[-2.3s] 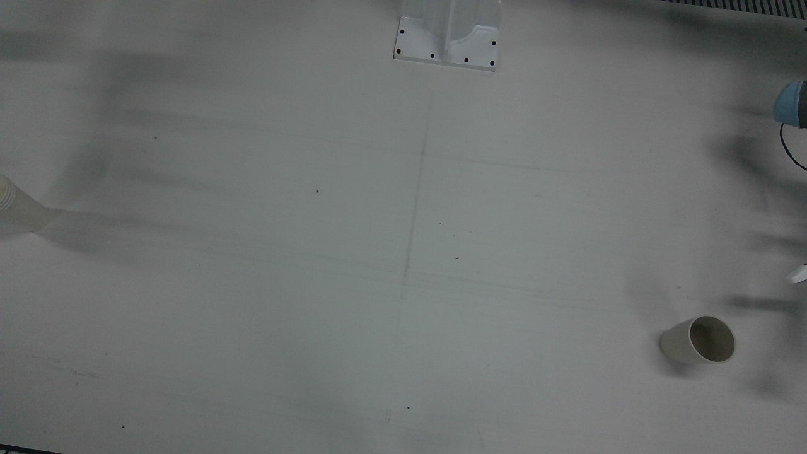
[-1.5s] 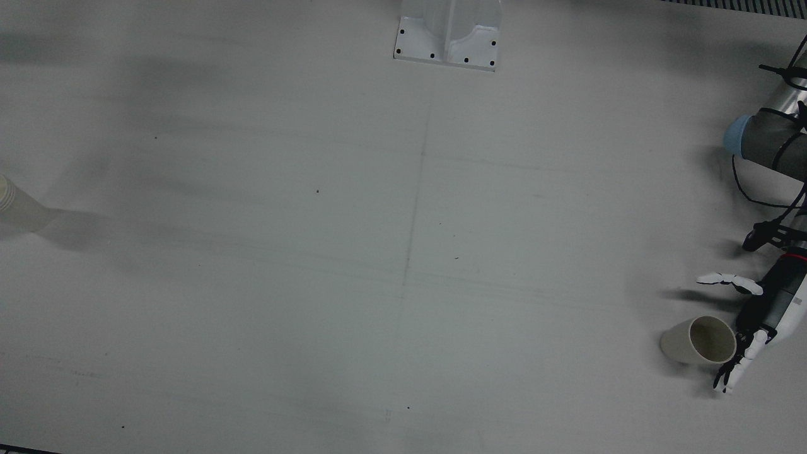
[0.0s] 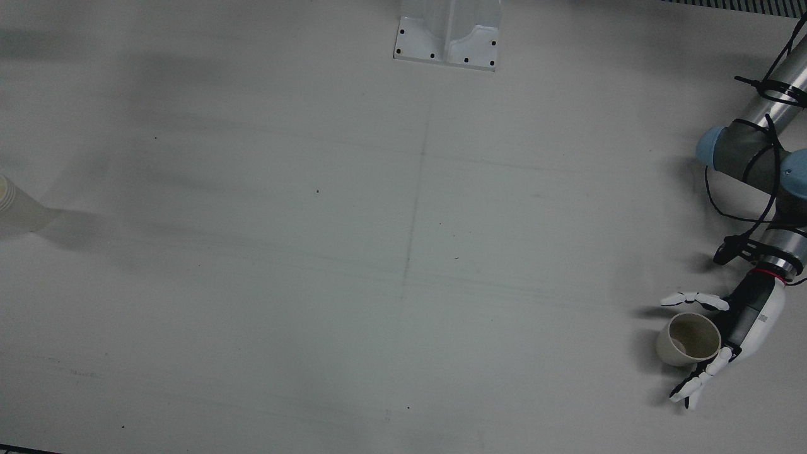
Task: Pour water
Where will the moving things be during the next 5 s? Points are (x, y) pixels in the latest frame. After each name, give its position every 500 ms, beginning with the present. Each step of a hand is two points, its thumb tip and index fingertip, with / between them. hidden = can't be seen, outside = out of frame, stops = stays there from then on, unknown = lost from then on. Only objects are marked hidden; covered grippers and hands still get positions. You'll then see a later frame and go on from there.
grey-beige cup: (688, 339) (724, 346) (759, 352) (787, 352) (780, 324) (773, 296) (771, 286) (771, 287) (773, 286) (776, 282) (683, 281)
white stacked paper cup: (16, 206) (16, 206) (16, 206) (16, 206) (16, 206) (16, 206) (16, 206) (14, 206) (20, 207) (31, 211) (41, 227)
left robot hand: outside outside outside outside outside outside outside (23, 178)/(0, 223) (38, 188)/(16, 227) (69, 207)/(49, 233) (99, 230)/(73, 253)
right robot hand: (661, 301)/(672, 397) (697, 312)/(712, 386) (732, 322)/(753, 376) (760, 325)/(783, 361) (752, 298)/(770, 332) (743, 270)/(758, 303) (741, 261)/(753, 292) (742, 262)/(755, 293) (746, 261)/(759, 292) (753, 257)/(765, 288) (661, 259)/(662, 288)

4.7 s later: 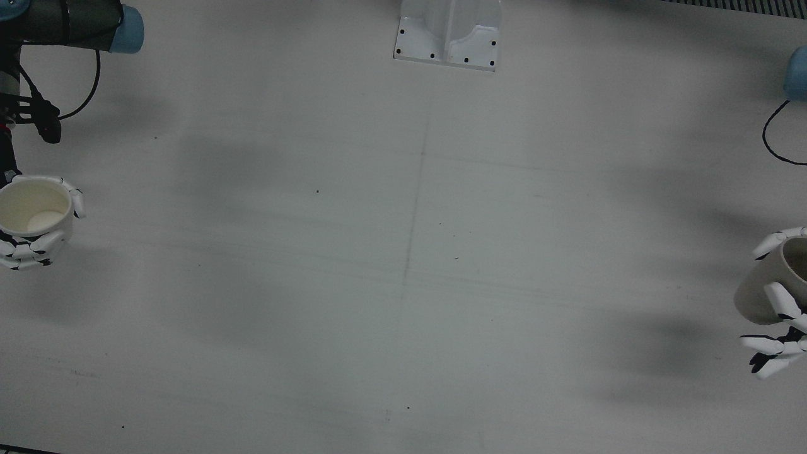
grey-beige cup: (777, 281) (627, 280) (593, 277) (582, 273) (596, 271) (632, 275) (714, 293) (779, 307) stops
white stacked paper cup: (35, 212) (44, 236) (266, 221) (532, 198) (514, 222) (420, 226) (193, 183) (14, 149) hidden hidden hidden
left robot hand: (81, 214)/(61, 236) (110, 239)/(81, 263) (309, 215)/(318, 265) (544, 181)/(601, 262) (524, 201)/(567, 275) (437, 208)/(458, 267) (231, 181)/(221, 213) (68, 159)/(33, 170) outside outside outside
right robot hand: (755, 256)/(768, 286) (606, 260)/(599, 288) (572, 257)/(561, 286) (563, 252)/(550, 283) (576, 247)/(563, 277) (611, 249)/(602, 280) (693, 268)/(695, 300) (758, 283)/(769, 315) (758, 285)/(766, 316) (759, 286)/(763, 316) (761, 279)/(758, 318)

